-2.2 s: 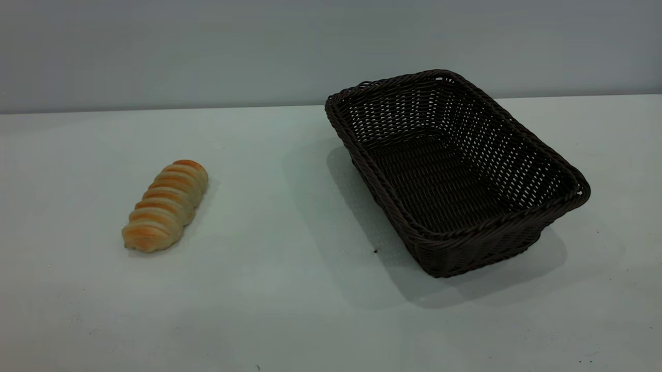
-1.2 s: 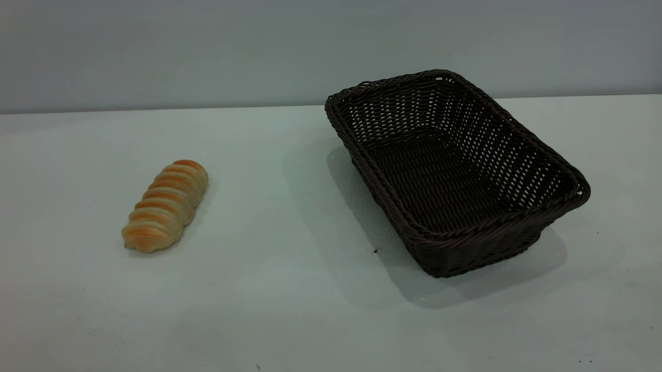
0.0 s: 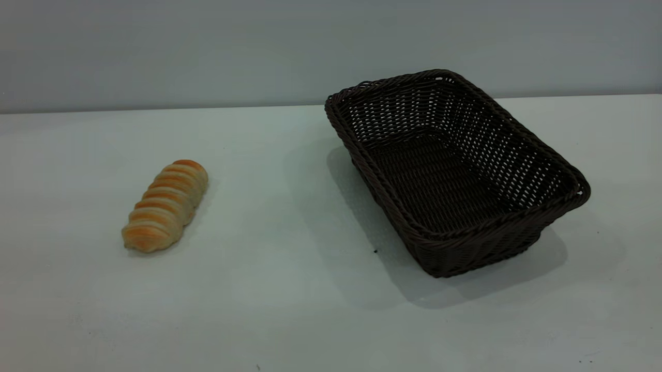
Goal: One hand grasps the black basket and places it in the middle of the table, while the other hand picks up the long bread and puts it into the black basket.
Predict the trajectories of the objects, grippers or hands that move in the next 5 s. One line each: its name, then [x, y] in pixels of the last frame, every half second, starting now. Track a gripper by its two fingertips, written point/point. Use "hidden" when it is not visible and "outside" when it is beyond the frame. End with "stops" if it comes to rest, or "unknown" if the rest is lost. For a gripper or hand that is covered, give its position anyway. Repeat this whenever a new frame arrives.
black wicker basket: [455, 174] [455, 174] [455, 174] [455, 174] [447, 172] [420, 178] [383, 198] [345, 218] [323, 229] stops
robot's left gripper: outside outside outside outside outside outside outside outside outside outside [5, 102]/[53, 100]
robot's right gripper: outside [633, 216]/outside [562, 200]/[606, 236] [531, 195]/[567, 232] [528, 221]/[539, 233] [533, 188]/[547, 196] [461, 184]/[474, 187] [434, 203]/[447, 204] [438, 155]/[472, 153] [499, 35]/[540, 24] outside

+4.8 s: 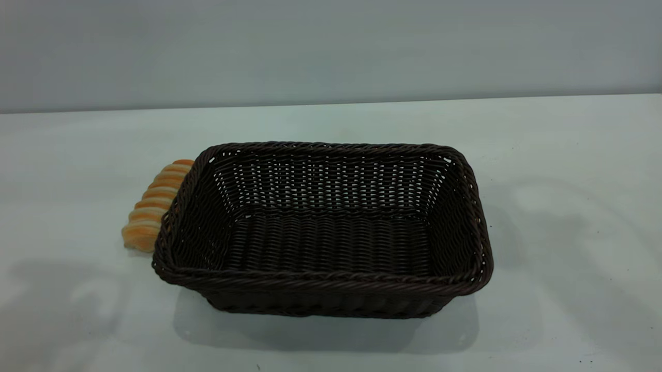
long ridged bread: [165, 206] [165, 206] [164, 206] [169, 164] [232, 132] [311, 209] [308, 241] stops
robot's left gripper: outside [78, 140]/[116, 141] [144, 209]/[172, 212] [136, 151]/[139, 151] [227, 125]/[230, 127] [298, 202]/[302, 206] [251, 143]/[280, 159] outside outside outside outside

